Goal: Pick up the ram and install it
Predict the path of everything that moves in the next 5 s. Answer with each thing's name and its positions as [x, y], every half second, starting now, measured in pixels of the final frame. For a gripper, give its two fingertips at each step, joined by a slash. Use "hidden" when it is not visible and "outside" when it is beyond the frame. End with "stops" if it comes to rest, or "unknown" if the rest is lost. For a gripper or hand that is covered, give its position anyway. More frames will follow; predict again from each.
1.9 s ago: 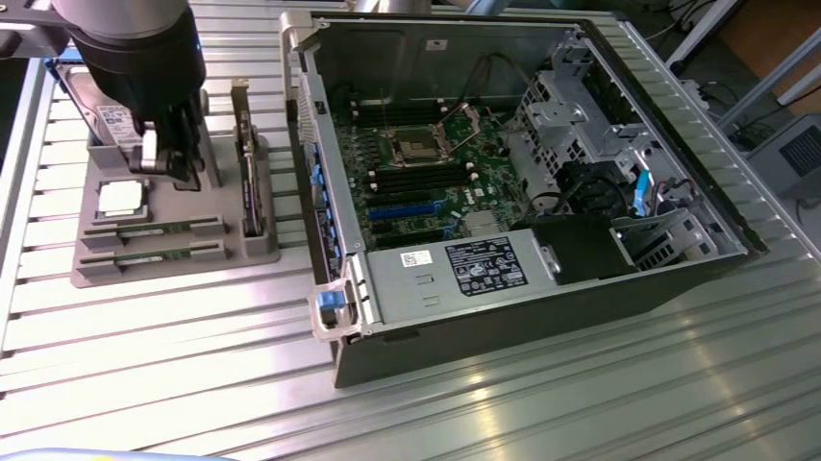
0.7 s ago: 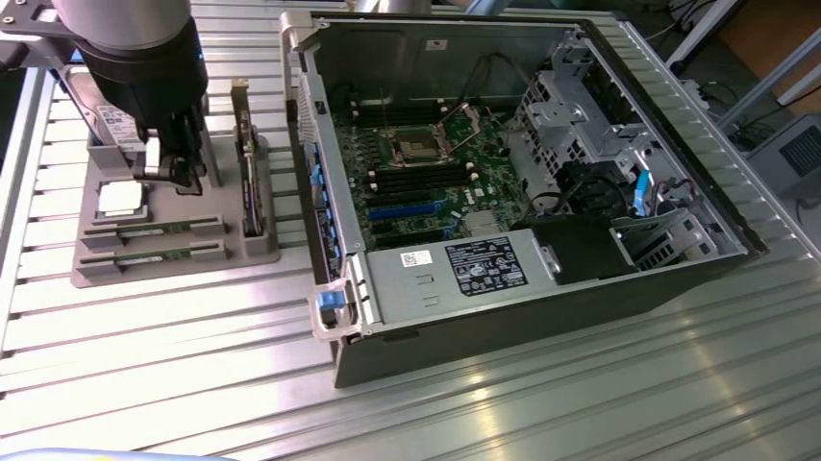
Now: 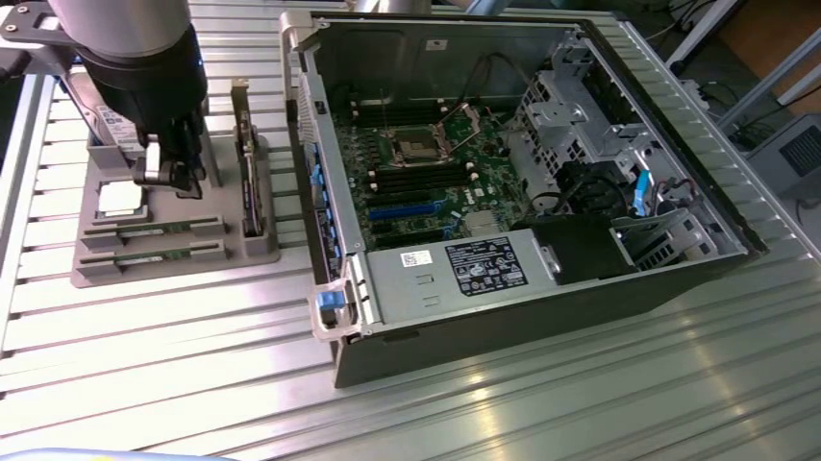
black robot gripper: [191, 197]/[196, 175] [182, 201]/[187, 179] [175, 207]/[180, 185] [169, 214]/[175, 192] [164, 221]/[170, 199] [159, 228]/[166, 206] [161, 234]/[167, 213] [162, 240]/[168, 219] [160, 247]/[165, 227] [156, 257]/[160, 237] [159, 261]/[162, 241]

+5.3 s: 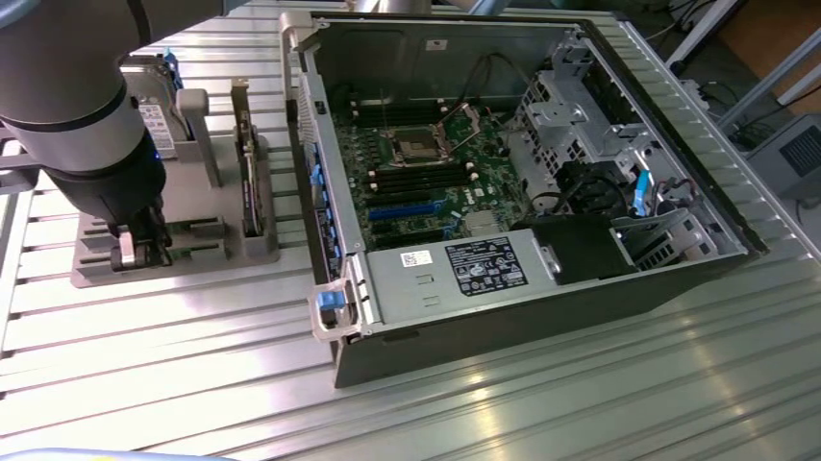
green RAM stick: [153, 257] [152, 257] [151, 256] [151, 256] [150, 255] [149, 253] [147, 251] [144, 248] [142, 244] stops
black robot gripper: [160, 264]/[163, 243] [159, 261]/[162, 244] [159, 259]/[161, 246] [158, 257]/[159, 247] [157, 254]/[158, 248] [156, 252]/[157, 247] [154, 249]/[156, 244] [152, 247]/[153, 242] [150, 243]/[151, 238] stops

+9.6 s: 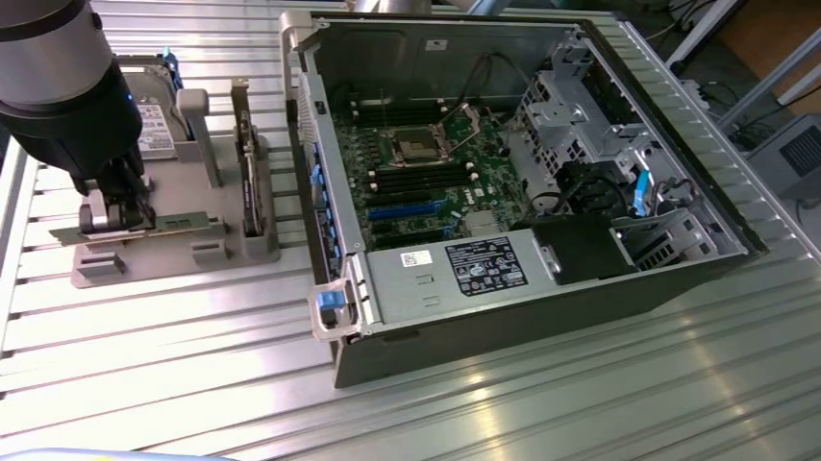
green RAM stick: [131, 229] [130, 228] [129, 226] [126, 224] [124, 222] [122, 218] [120, 216] [119, 214] stops
black robot gripper: [140, 228]/[141, 223] [139, 227]/[140, 222] [138, 225]/[139, 220] [137, 223]/[138, 218] [135, 220]/[136, 215] [133, 217]/[134, 212] [132, 215]/[133, 209] [131, 213]/[132, 208] [130, 212]/[131, 206] stops

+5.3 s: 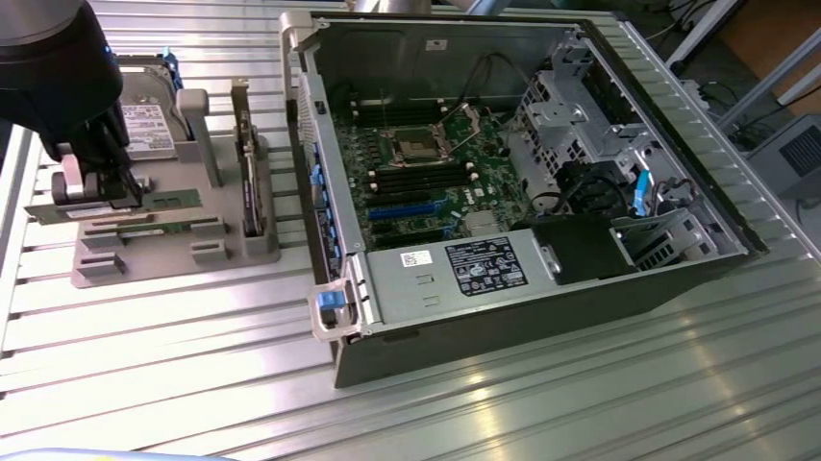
green RAM stick: [114, 207] [113, 205] [111, 203] [110, 201] [108, 197] [105, 194] [103, 191] [101, 188] [99, 186] [97, 183] [94, 181]
black robot gripper: [126, 205]/[127, 200] [124, 203]/[125, 198] [123, 202]/[124, 196] [122, 200]/[123, 195] [120, 195]/[121, 190] [118, 192]/[119, 187] [115, 190]/[117, 184] [113, 187]/[115, 181] [112, 184]/[113, 178] [110, 181]/[111, 175] [108, 177]/[109, 172]

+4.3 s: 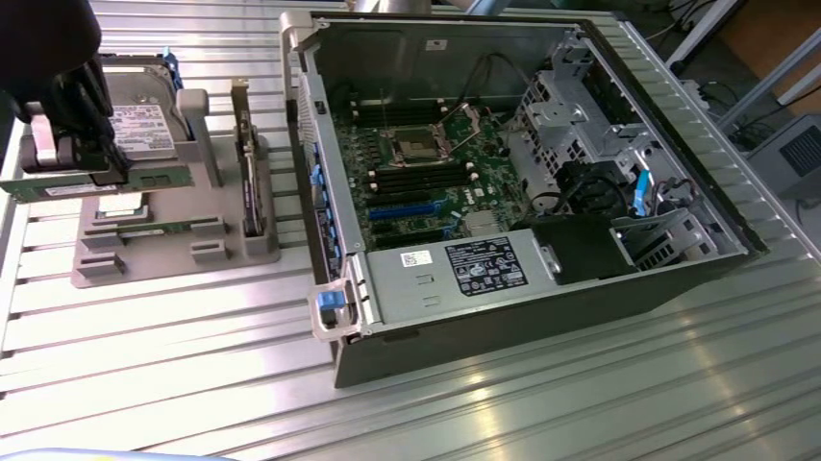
green RAM stick: [97, 184] [95, 182] [93, 179] [90, 176] [87, 170] [84, 167] [81, 163] [78, 159] [75, 154] [73, 150] [70, 146]
black robot gripper: [110, 182]/[112, 177] [108, 179]/[110, 174] [107, 175]/[108, 170] [104, 172]/[106, 167] [100, 166]/[101, 161] [98, 163]/[99, 158] [96, 159]/[97, 154] [92, 155]/[94, 150] [90, 151]/[91, 145] [87, 146]/[88, 141] [84, 142]/[85, 137]

